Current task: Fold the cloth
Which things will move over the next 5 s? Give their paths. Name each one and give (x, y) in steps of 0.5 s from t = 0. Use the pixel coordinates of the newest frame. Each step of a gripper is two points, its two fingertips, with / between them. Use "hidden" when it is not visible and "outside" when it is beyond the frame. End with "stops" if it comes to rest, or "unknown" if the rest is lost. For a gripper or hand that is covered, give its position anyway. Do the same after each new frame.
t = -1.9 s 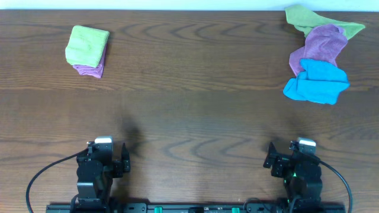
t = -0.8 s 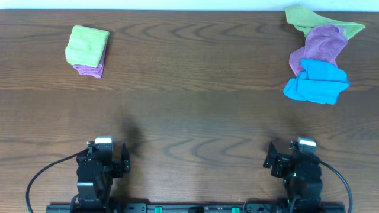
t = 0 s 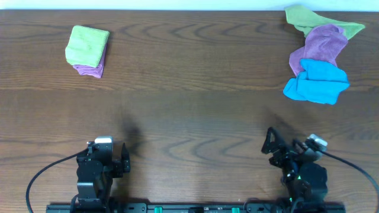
blue cloth: (317, 83) (317, 83) (317, 83) (317, 83) (316, 82) (296, 72) (237, 74) (187, 104) (192, 117) stops
robot's right gripper: (271, 127)/(292, 138) (279, 107)/(296, 120) (292, 80)/(309, 99) (307, 80)/(318, 102) (306, 83)/(313, 95) (299, 69)/(299, 69) (225, 50)/(225, 50) (218, 73)/(235, 84) (221, 96)/(236, 100) (224, 101)/(224, 101) (224, 99)/(224, 99)

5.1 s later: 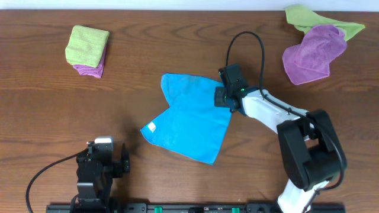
blue cloth: (191, 118) (210, 104) stops
robot's left gripper: (94, 145)/(123, 144) (94, 145)/(123, 144) (94, 145)/(123, 144) (94, 145)/(123, 144) (94, 144)/(123, 145) (117, 138)/(143, 141) (136, 143)/(152, 143) (140, 142)/(155, 143) (147, 129)/(165, 130) (163, 113)/(185, 118) (173, 118)/(173, 118)
robot's right gripper: (224, 96)/(224, 96) (242, 79)/(242, 79) (224, 73)/(246, 80) (233, 65)/(260, 69) (235, 137)/(263, 129) (245, 157)/(260, 152) (240, 157)/(269, 148) (243, 151)/(274, 142) (238, 131)/(269, 124) (253, 123)/(284, 122) (272, 126)/(282, 126)

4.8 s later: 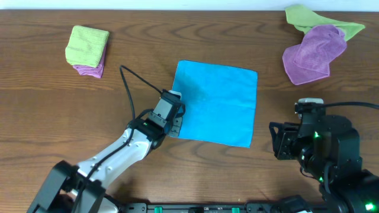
blue cloth: (212, 104) (210, 105) (207, 107) (205, 109) (205, 109) (204, 109) (204, 109) (204, 109) (204, 109) (206, 102) (208, 95)
robot's left gripper: (173, 116)/(173, 116) (172, 120)/(173, 120) (167, 129)/(168, 129) (164, 137)/(164, 137) (152, 130)/(160, 129) (141, 130)/(155, 127) (150, 138)/(164, 134) (159, 133)/(171, 130) (165, 140)/(165, 140) (169, 133)/(169, 133) (168, 100)/(168, 100)
robot's right gripper: (271, 125)/(282, 125) (272, 126)/(282, 126) (272, 125)/(286, 126) (269, 121)/(284, 122) (272, 125)/(290, 127) (259, 136)/(274, 139) (243, 144)/(256, 149) (239, 139)/(248, 144) (240, 143)/(241, 144) (243, 139)/(243, 139) (248, 115)/(248, 115)

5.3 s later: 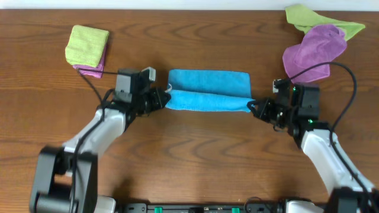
blue cloth: (210, 91) (209, 84) (209, 83) (209, 83) (209, 84) (208, 85) (201, 89) (190, 92) (188, 94) stops
robot's left gripper: (170, 94)/(170, 94) (170, 67)/(170, 67) (167, 80)/(168, 79) (169, 79)/(170, 79) (173, 72)/(173, 72) (174, 79)/(174, 79) (165, 87)/(165, 87) (152, 88)/(152, 88) stops
robot's right gripper: (249, 103)/(249, 103) (248, 72)/(248, 72) (245, 86)/(246, 86) (246, 77)/(246, 77) (242, 78)/(242, 78) (246, 87)/(246, 87) (231, 89)/(231, 89) (227, 95)/(227, 95) (236, 92)/(249, 96) (232, 86)/(246, 93) (218, 89)/(230, 96)

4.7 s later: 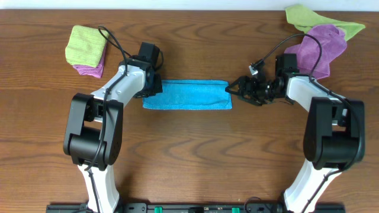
blue cloth: (187, 95) (187, 95) (197, 96) (211, 98) (222, 99) stops
robot's left gripper: (150, 90)/(150, 90) (151, 90)/(151, 90) (153, 81)/(153, 81) (137, 77)/(138, 76) (131, 86)/(132, 86) (131, 86)/(132, 86) (131, 85)/(131, 85) (137, 83)/(157, 81) (176, 97)/(190, 95) (192, 107)/(207, 104) (199, 106)/(214, 102)
robot's right gripper: (226, 89)/(238, 96) (213, 92)/(221, 96) (232, 98)/(232, 98) (250, 85)/(250, 85) (219, 99)/(219, 99) (218, 98)/(218, 98) (185, 104)/(203, 102) (217, 82)/(217, 82) (250, 84)/(250, 84) (247, 93)/(247, 93) (239, 93)/(239, 93)

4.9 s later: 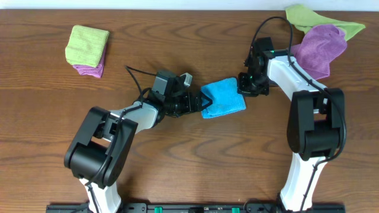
blue cloth: (221, 98) (218, 99) (214, 95) (164, 49) (95, 28) (73, 30) (75, 28) (81, 30) (85, 33) (88, 36) (91, 38)
robot's left gripper: (197, 106)/(212, 102) (201, 107)/(214, 102) (207, 105)/(207, 104) (170, 39)/(170, 39) (74, 38)/(74, 38) (73, 34)/(73, 34) (75, 32)/(75, 32) (86, 34)/(86, 34) (79, 36)/(79, 36) (86, 48)/(85, 40) (91, 54)/(86, 36)
robot's right gripper: (241, 94)/(241, 94) (232, 94)/(232, 94) (232, 98)/(232, 98) (245, 96)/(245, 96) (245, 98)/(245, 98) (234, 104)/(234, 104) (229, 106)/(229, 106) (229, 107)/(229, 107) (228, 106)/(228, 106) (225, 106)/(225, 106) (222, 107)/(222, 107)

